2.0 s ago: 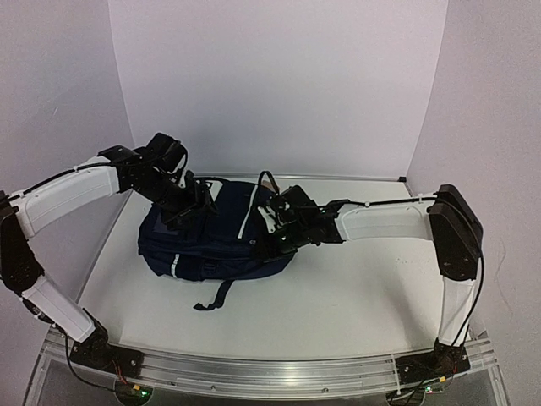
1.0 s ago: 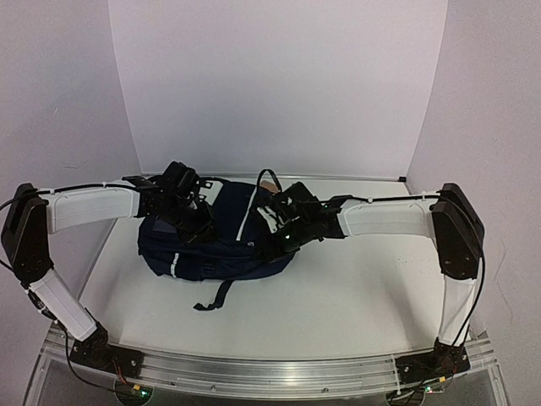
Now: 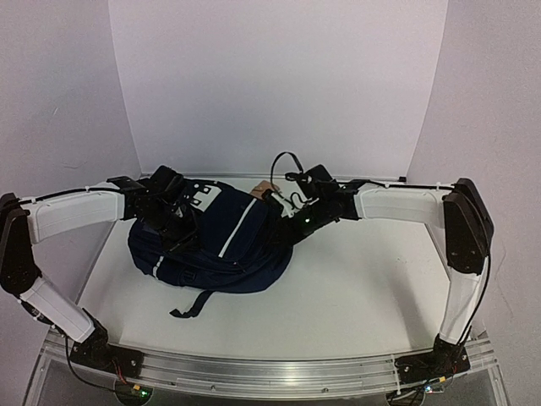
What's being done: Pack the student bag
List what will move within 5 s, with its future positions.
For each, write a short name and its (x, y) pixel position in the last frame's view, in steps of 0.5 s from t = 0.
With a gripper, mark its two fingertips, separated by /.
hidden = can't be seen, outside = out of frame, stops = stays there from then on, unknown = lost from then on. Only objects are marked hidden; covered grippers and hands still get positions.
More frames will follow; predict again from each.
navy blue backpack: (211, 238) (211, 238) (211, 238) (211, 238) (210, 239) (207, 242) (204, 246) (204, 246) (204, 246) (204, 246) (203, 251)
robot's left gripper: (202, 249)/(203, 248) (202, 247)/(203, 246) (202, 247)/(203, 246) (202, 247)/(203, 246) (199, 246)/(200, 246) (193, 252)/(194, 251) (173, 234)/(193, 228) (209, 234)/(231, 240) (231, 237)/(251, 247) (237, 250)/(239, 252) (229, 259)/(230, 260)
robot's right gripper: (264, 245)/(272, 241) (240, 270)/(249, 262) (240, 273)/(247, 267) (244, 271)/(245, 270) (260, 255)/(260, 255) (274, 240)/(274, 240) (264, 245)/(264, 245) (262, 247)/(262, 247) (262, 247)/(262, 247) (264, 244)/(264, 244) (274, 231)/(274, 231)

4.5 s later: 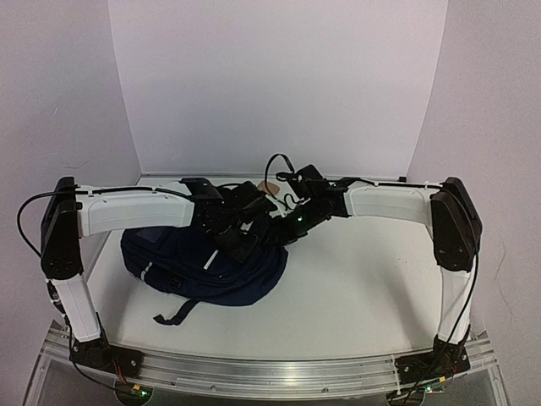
navy blue backpack: (204, 246) (203, 250) (199, 257) (196, 262) (193, 265) (191, 266) (193, 267) (225, 271) (269, 263) (303, 258) (303, 258)
robot's left gripper: (234, 248)/(240, 252) (231, 257)/(233, 258) (215, 264)/(216, 265) (205, 277)/(206, 278) (199, 280)/(207, 292) (147, 238)/(180, 233) (139, 285)/(168, 261) (155, 289)/(183, 267) (231, 243)/(255, 235) (273, 218)/(296, 212) (230, 181)/(257, 174)
robot's right gripper: (264, 244)/(264, 244) (272, 235)/(272, 235) (270, 225)/(270, 225) (259, 234)/(259, 234) (249, 227)/(257, 223) (238, 205)/(254, 205) (236, 228)/(241, 229) (270, 252)/(271, 252) (313, 279)/(318, 280) (308, 284)/(317, 285) (315, 242)/(330, 238)

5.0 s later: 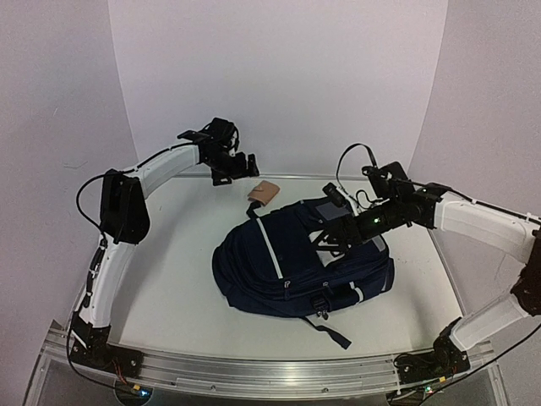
navy blue backpack: (303, 258) (303, 258) (303, 258) (303, 258) (303, 258) (303, 258) (303, 258) (303, 258) (302, 258) (298, 253) (293, 249)
tan leather wallet: (264, 192) (264, 192) (264, 192) (264, 192) (265, 193) (247, 200) (214, 223) (191, 260) stops
robot's left gripper: (232, 183)/(258, 176) (234, 196)/(258, 193) (238, 191)/(248, 181) (247, 196)/(253, 188) (249, 198)/(251, 194) (239, 202)/(239, 202) (203, 215)/(203, 215) (164, 254)/(179, 244) (222, 250)/(244, 244) (243, 227)/(256, 222) (284, 210)/(309, 212)
robot's right gripper: (313, 246)/(328, 241) (330, 218)/(349, 221) (330, 215)/(348, 218) (330, 215)/(349, 218) (330, 215)/(349, 218) (330, 215)/(349, 218) (330, 214)/(347, 218) (333, 222)/(350, 222) (366, 226)/(383, 223) (365, 258)/(374, 259) (355, 249)/(364, 255)

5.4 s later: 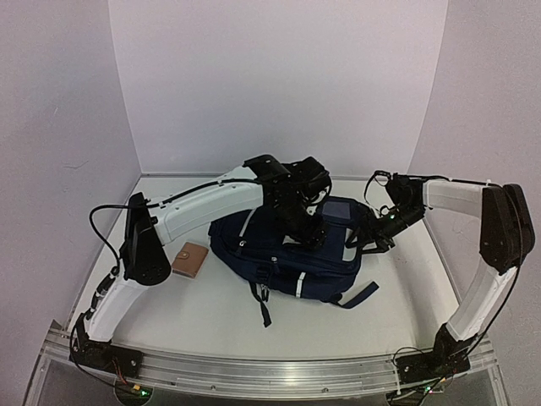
tan leather wallet: (189, 260) (189, 260) (189, 260) (189, 260) (189, 260) (189, 260) (189, 260) (187, 254) (182, 243) (196, 204) (257, 187)
robot's left gripper: (294, 235)/(320, 247) (287, 233)/(309, 247) (276, 220)/(277, 220) (254, 233)/(266, 230) (239, 229)/(271, 221) (181, 249)/(212, 232) (155, 291)/(176, 269) (176, 273)/(188, 258) (180, 262)/(180, 261) (178, 194)/(179, 193) (273, 175)/(273, 175)
robot's right gripper: (347, 246)/(356, 252) (344, 245)/(353, 251) (351, 248)/(351, 248) (351, 245)/(352, 245) (351, 233)/(360, 235) (337, 210)/(345, 210) (297, 220)/(305, 219) (272, 215)/(280, 213) (263, 219)/(273, 217) (264, 218)/(277, 216) (317, 198)/(328, 205)

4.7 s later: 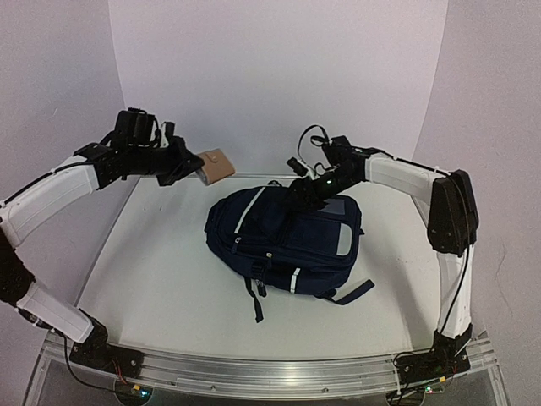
tan leather wallet: (215, 167) (293, 205) (313, 211) (324, 213) (326, 208) (327, 202) (317, 204) (303, 208) (288, 212) (277, 213) (273, 211)
robot's left gripper: (203, 164)/(203, 164) (292, 197)/(292, 197) (299, 203)/(299, 203) (309, 201)/(309, 201) (285, 209)/(298, 199) (296, 213)/(307, 205) (308, 205)/(312, 201) (306, 200)/(308, 198) (277, 204)/(279, 202) (264, 215)/(267, 213) (259, 214)/(262, 212)
robot's right gripper: (280, 206)/(293, 209) (331, 209)/(340, 215) (344, 221)/(346, 225) (341, 210)/(338, 214) (339, 208)/(338, 209) (339, 201)/(338, 203) (340, 201)/(339, 202) (340, 201)/(343, 212) (355, 178)/(367, 178) (329, 241)/(345, 240) (335, 232)/(353, 227)

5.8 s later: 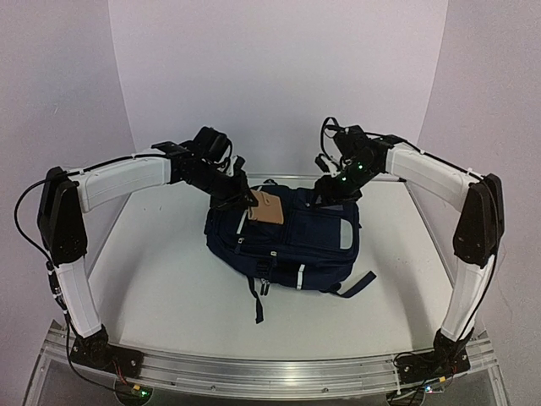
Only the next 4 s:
robot's right gripper: (312, 206)/(329, 204) (285, 221)/(302, 220) (289, 227)/(302, 225) (295, 223)/(295, 223) (286, 220)/(304, 217) (287, 234)/(301, 231) (292, 228)/(292, 228) (309, 221)/(309, 221) (295, 220)/(310, 219)

